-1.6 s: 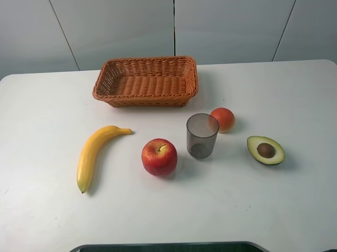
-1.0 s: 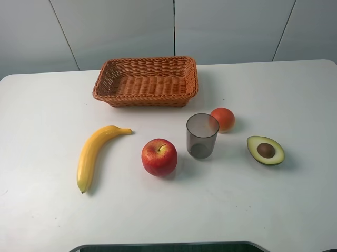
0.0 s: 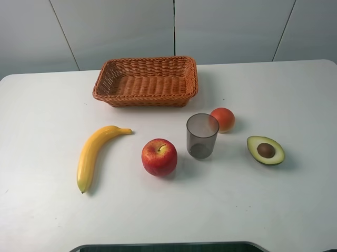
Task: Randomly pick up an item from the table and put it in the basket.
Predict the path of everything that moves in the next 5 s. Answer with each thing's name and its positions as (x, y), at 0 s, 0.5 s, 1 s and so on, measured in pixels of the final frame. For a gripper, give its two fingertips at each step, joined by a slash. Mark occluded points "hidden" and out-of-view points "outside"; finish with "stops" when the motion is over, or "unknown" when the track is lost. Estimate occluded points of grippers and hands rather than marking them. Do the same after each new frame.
red apple: (159, 157) (159, 157) (159, 157) (159, 157) (159, 157) (159, 157) (159, 157) (159, 157) (159, 157) (159, 156) (155, 130)
black robot gripper: outside outside (308, 118)/(318, 104) (220, 142)/(237, 119) (163, 159)/(177, 131) (147, 168)/(155, 137) (155, 169)/(160, 140) (156, 172)/(161, 143) (157, 173)/(161, 146) (156, 171)/(161, 147) (147, 143)/(161, 122)

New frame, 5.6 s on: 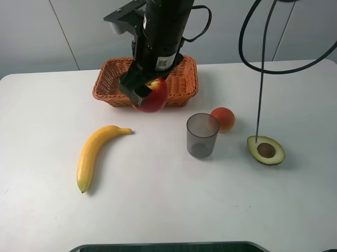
red apple: (149, 94) (158, 70) (159, 68) (159, 73) (158, 76) (159, 78) (162, 74) (162, 70) (164, 74) stops
black robot gripper: (135, 104)/(161, 88) (143, 76)/(171, 67) (146, 74)/(173, 66) (147, 75)/(176, 66) (146, 73)/(179, 63) (163, 72)/(200, 62) (220, 76)/(263, 69) (265, 83)/(314, 79) outside outside outside

